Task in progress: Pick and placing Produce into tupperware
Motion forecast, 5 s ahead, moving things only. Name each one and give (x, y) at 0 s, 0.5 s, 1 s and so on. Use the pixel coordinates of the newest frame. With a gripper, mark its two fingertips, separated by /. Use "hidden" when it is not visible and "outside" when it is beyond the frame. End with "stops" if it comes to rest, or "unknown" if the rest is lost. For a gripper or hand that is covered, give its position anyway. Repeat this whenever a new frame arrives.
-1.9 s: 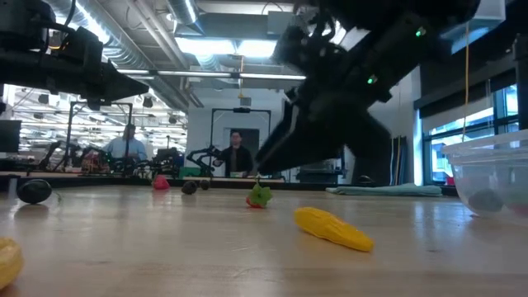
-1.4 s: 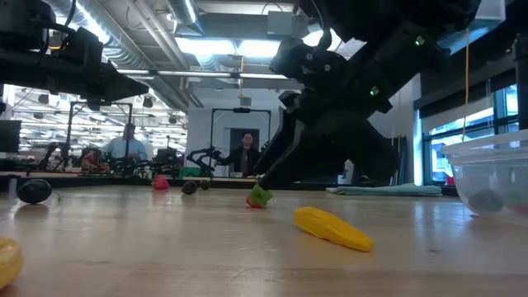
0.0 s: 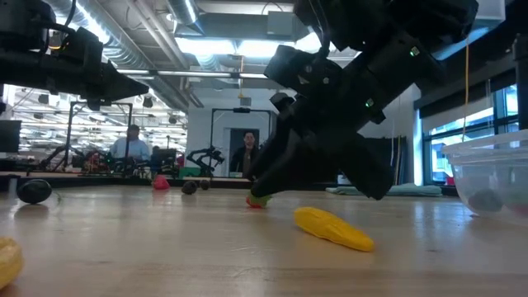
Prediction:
strawberry with green leaves: (258, 197) (277, 156) (296, 114) hidden hidden hidden hidden hidden hidden hidden hidden
robot's right gripper: (253, 193)/(248, 179) (253, 194)/(252, 192) (261, 117)/(261, 117) (423, 48)/(423, 49) outside outside outside outside outside (232, 8)/(276, 67) (283, 168)/(338, 191)

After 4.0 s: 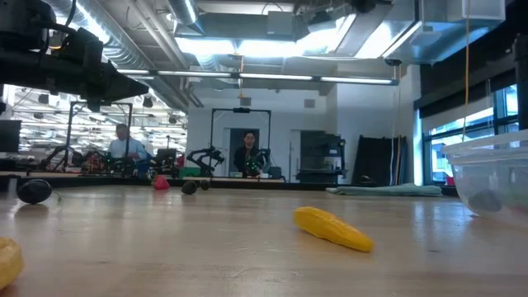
yellow squash: (332, 229) (332, 229) (332, 229) (332, 229) (332, 229) (332, 229) (335, 228) (348, 194) (376, 53) (429, 2) hidden
robot's right gripper: outside (232, 8)/(276, 67) (283, 168)/(338, 191) (288, 188)/(343, 207) (274, 183)/(328, 206) (284, 189)/(332, 207) (289, 233)/(329, 240) (316, 231)/(320, 232) (361, 63)/(363, 64) (466, 20)/(467, 20) outside

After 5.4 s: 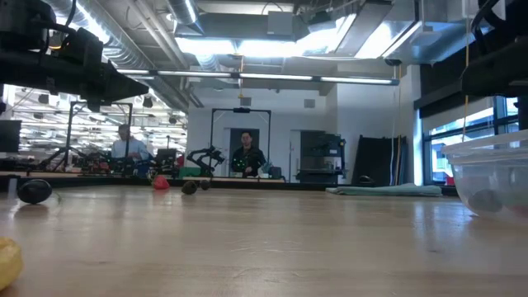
robot's left gripper: (149, 92)/(149, 92) (149, 91)/(149, 91) (149, 91)/(149, 91) (149, 90)/(149, 90) (150, 75)/(150, 75) (147, 43)/(147, 43) (145, 36)/(145, 36) (145, 38)/(145, 38) (147, 42)/(147, 42) (148, 53)/(147, 38) (153, 55)/(153, 39)
robot's right gripper: outside outside outside/(428, 38) outside/(307, 16) outside/(257, 6) (280, 21)/(285, 42) (348, 45)/(341, 65) (375, 71)/(371, 88) (377, 86)/(377, 100) stops

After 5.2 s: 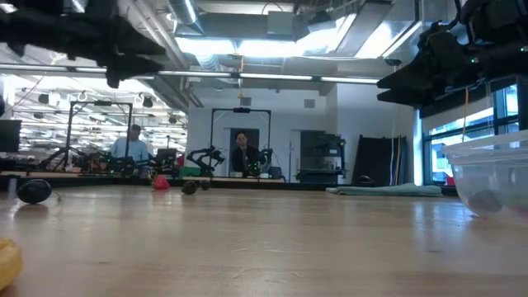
small dark round fruit: (189, 187) (189, 187) (189, 187) (189, 187) (189, 187) (189, 187) (190, 187) (194, 187) (209, 188) (241, 190) (241, 190)
robot's left gripper: (166, 69)/(168, 56) (204, 100)/(206, 96) (197, 142)/(196, 142) (191, 179)/(189, 182) (192, 187)/(190, 190) (191, 194)/(187, 199) (190, 196)/(188, 198) (192, 195)/(191, 197) (195, 194)/(195, 195) stops

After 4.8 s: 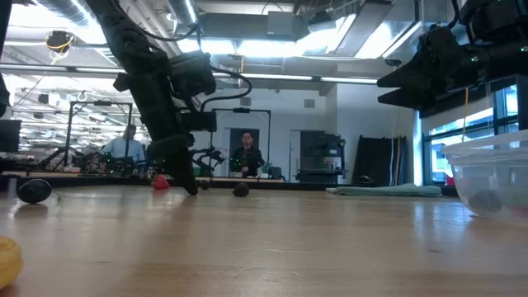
small dark round fruit: (241, 190) (241, 190) (241, 190) (241, 190) (241, 190) (241, 190) (243, 190) (245, 190) (248, 191) (288, 112) (369, 30)
robot's left gripper: (196, 192)/(196, 194) (197, 186)/(196, 195) (225, 174)/(230, 177) (247, 159)/(255, 158) (247, 188)/(255, 189) (242, 195)/(248, 198) (243, 196)/(249, 199) (246, 204)/(250, 206) (246, 204)/(248, 206) (298, 116)/(301, 114) (379, 35)/(383, 28)
robot's right gripper: (377, 84)/(377, 99) (377, 85)/(377, 100) (377, 87)/(378, 102) (379, 94)/(380, 108) stops

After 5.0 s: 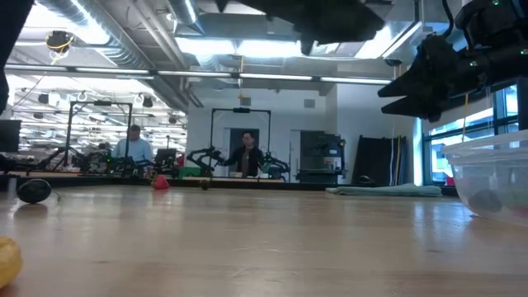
small dark round fruit: (369, 30) hidden hidden hidden (516, 204) (512, 203) (507, 203) stops
robot's left gripper: (379, 35)/(383, 28) (495, 43)/(507, 33) outside outside (518, 110)/outside (375, 42)/(387, 21) (276, 31)/(283, 10) (183, 93)/(192, 75) (88, 130)/(110, 118) (23, 172)/(50, 174) (19, 199)/(45, 208)
robot's right gripper: (378, 94)/(381, 110) (377, 94)/(381, 110) (378, 95)/(381, 111) (378, 95)/(381, 111) (378, 95)/(381, 111) (381, 104)/(384, 119) (383, 110)/(386, 124) stops

